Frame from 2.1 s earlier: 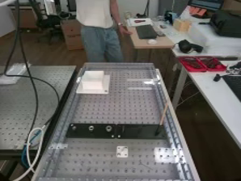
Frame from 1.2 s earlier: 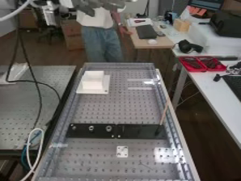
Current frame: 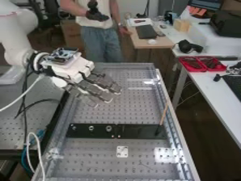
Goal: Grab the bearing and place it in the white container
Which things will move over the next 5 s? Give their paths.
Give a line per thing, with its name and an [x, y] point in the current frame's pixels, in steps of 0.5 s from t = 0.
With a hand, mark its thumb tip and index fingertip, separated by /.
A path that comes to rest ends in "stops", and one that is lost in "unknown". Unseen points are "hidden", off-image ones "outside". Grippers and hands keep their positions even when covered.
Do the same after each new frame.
five-fingered robot hand: [102, 85]/[115, 85] [101, 107]/[111, 110] [103, 119]/[113, 122] [104, 124]/[113, 127] [105, 127]/[113, 129] stops
human hand, black glove on the left: [105, 16]/[109, 18] [106, 25]/[110, 28] [108, 29]/[111, 33] [108, 31]/[111, 35] [108, 32]/[111, 36] [108, 33]/[112, 37] stops

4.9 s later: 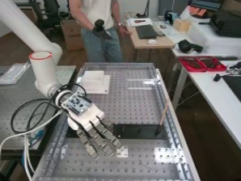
five-fingered robot hand: [105, 128]/[112, 129] [105, 128]/[112, 129] [105, 128]/[112, 129] [105, 128]/[112, 129] [105, 128]/[112, 129] [105, 128]/[112, 129] [105, 128]/[112, 129] [106, 128]/[112, 129] [106, 128]/[112, 129] [107, 123]/[114, 123] [108, 107]/[116, 107]
human hand, black glove on the left: [108, 35]/[111, 39] [108, 35]/[111, 39] [108, 35]/[111, 39] [108, 35]/[111, 39] [108, 35]/[111, 39] [108, 35]/[111, 39] [108, 35]/[112, 39] [109, 35]/[112, 39] [109, 35]/[113, 39] [110, 32]/[113, 36] [108, 24]/[112, 26]

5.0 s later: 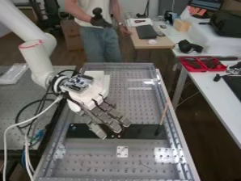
five-fingered robot hand: [108, 107]/[116, 107] [105, 75]/[112, 73] [100, 58]/[108, 55] [95, 49]/[103, 46] [94, 57]/[102, 56] [92, 67]/[99, 66] [91, 71]/[98, 69] [90, 70]/[100, 67] [93, 59]/[105, 56] [100, 37]/[114, 32] [108, 29]/[125, 22]
human hand, black glove on the left: [108, 24]/[112, 26] [104, 13]/[108, 15] [100, 10]/[104, 11] [96, 10]/[100, 12] [97, 16]/[101, 18] [96, 18]/[99, 21] [95, 18]/[99, 21] [95, 15]/[99, 17] [95, 11]/[99, 14] outside outside
human hand, bare on the right: [127, 29]/[131, 34] [127, 28]/[131, 34] [123, 27]/[127, 33] [111, 30]/[113, 35] [111, 30]/[113, 35] [111, 30]/[112, 35] [111, 30]/[112, 35] [115, 27]/[117, 32] [128, 25]/[132, 29] [142, 27]/[147, 31] [142, 27]/[147, 31]

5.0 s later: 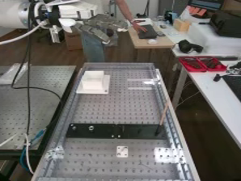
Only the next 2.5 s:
five-fingered robot hand: [108, 29]/[125, 22] [110, 27]/[127, 21] [112, 25]/[129, 17] [113, 25]/[131, 18] [113, 26]/[130, 19] [112, 26]/[129, 20]
human hand, bare on the right: [142, 27]/[147, 31] [142, 26]/[146, 30] [131, 27]/[136, 31] [129, 28]/[134, 32] stops

